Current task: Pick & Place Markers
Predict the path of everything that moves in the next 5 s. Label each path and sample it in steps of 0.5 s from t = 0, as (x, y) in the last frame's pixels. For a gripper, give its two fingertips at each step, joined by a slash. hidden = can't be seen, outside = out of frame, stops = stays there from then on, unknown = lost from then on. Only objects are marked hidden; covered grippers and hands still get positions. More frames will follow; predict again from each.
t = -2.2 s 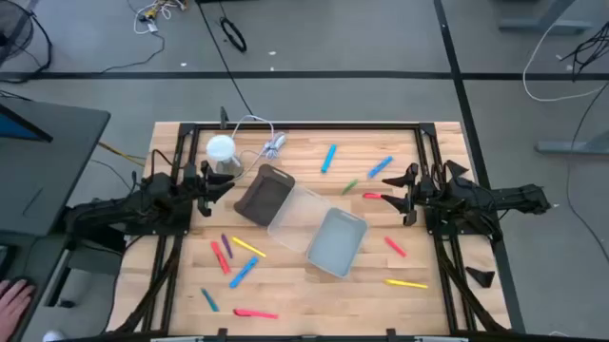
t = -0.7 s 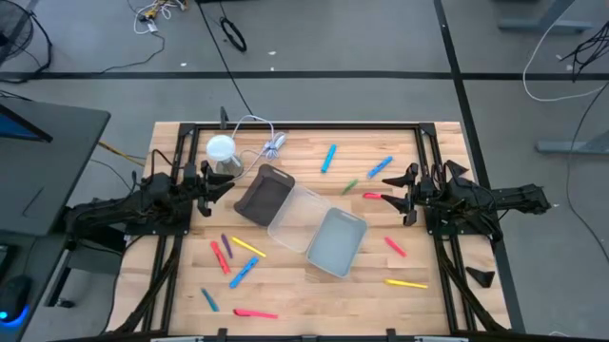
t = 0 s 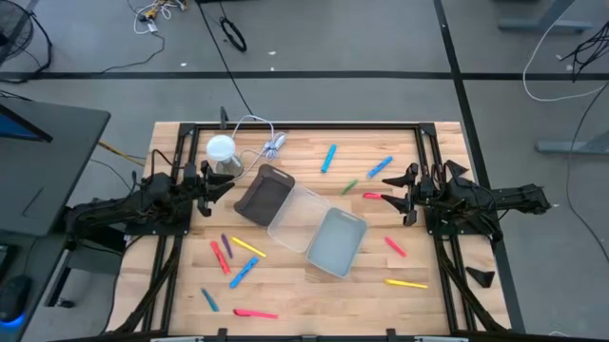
robot's left gripper: (234, 178)/(234, 183) (234, 178)/(234, 183) (234, 178)/(234, 183) (234, 177)/(234, 183) (234, 178)/(234, 182) (230, 189)/(227, 195) (217, 176)/(215, 182) (217, 158)/(217, 163) (222, 169)/(222, 175) (221, 190)/(221, 197) (223, 212)/(224, 218)

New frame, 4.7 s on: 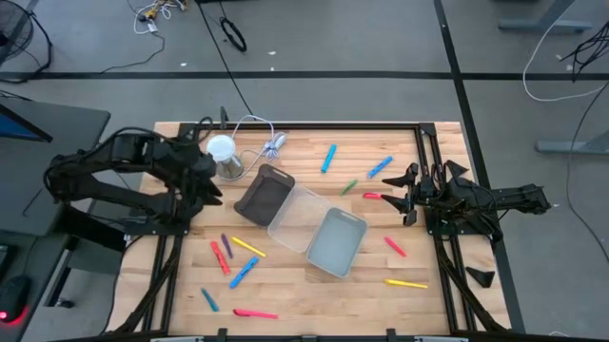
robot's left gripper: (223, 197)/(223, 204) (216, 217)/(219, 223) (209, 219)/(216, 221) (197, 224)/(205, 225) (198, 232)/(206, 232) (206, 239)/(215, 239) (220, 255)/(228, 255) (218, 260)/(225, 259) (220, 264)/(228, 263) stops

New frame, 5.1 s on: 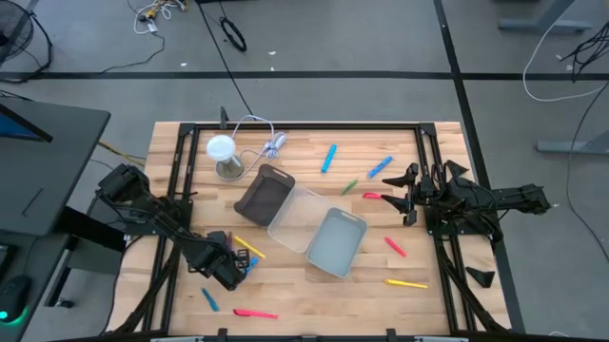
red marker: hidden hidden hidden (235, 266) (239, 262) (247, 256) (262, 241) hidden hidden (290, 211) (290, 214)
robot's left gripper: (223, 266)/(227, 266) (220, 270)/(224, 270) (218, 277)/(221, 277) (222, 280)/(225, 281) (230, 278)/(233, 280) (236, 271)/(238, 273) (254, 253)/(257, 255) (274, 232)/(277, 233) (284, 215)/(287, 216) stops

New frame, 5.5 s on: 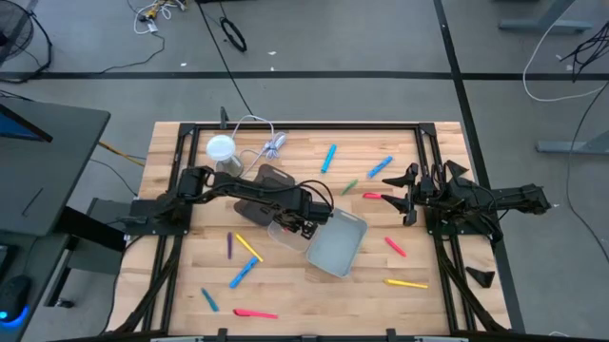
robot's left gripper: (285, 222)/(288, 224) (284, 223)/(289, 226) (283, 222)/(293, 227) (285, 221)/(295, 227) (285, 221)/(294, 227) (282, 218)/(291, 225) (282, 229)/(285, 240) (277, 245)/(280, 257) (256, 254)/(261, 264) (247, 257)/(254, 265) (248, 260)/(256, 268)

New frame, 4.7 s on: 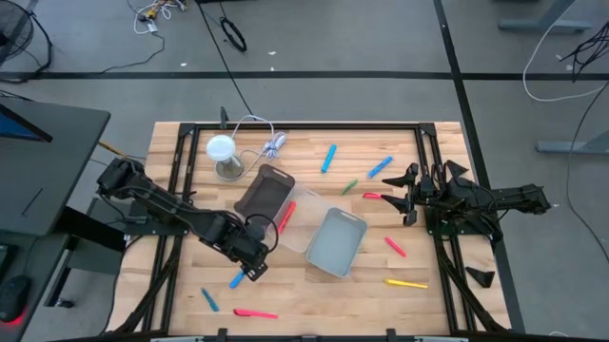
blue marker: (244, 273) (244, 273) (244, 273) (243, 273) (242, 274) (240, 273) (236, 271) (239, 270) (258, 251) (280, 231) (289, 220)
robot's left gripper: (247, 256)/(254, 264) (246, 260)/(253, 267) (248, 262)/(255, 269) (248, 264)/(253, 268) (250, 268)/(252, 270) (244, 266)/(246, 268) (246, 260)/(248, 262) (248, 257)/(251, 259) (266, 240)/(269, 242) (288, 221)/(291, 222) (295, 206)/(298, 208)

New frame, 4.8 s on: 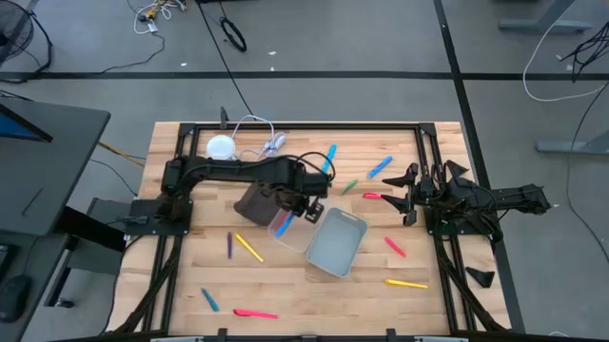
robot's left gripper: (294, 210)/(297, 211) (295, 206)/(298, 207) (296, 209)/(299, 211) (297, 212)/(299, 214) (295, 212)/(301, 216) (294, 213)/(301, 217) (295, 216)/(302, 221) (297, 217)/(304, 223) (294, 226)/(300, 233) (283, 233)/(289, 241) (284, 240)/(283, 250)

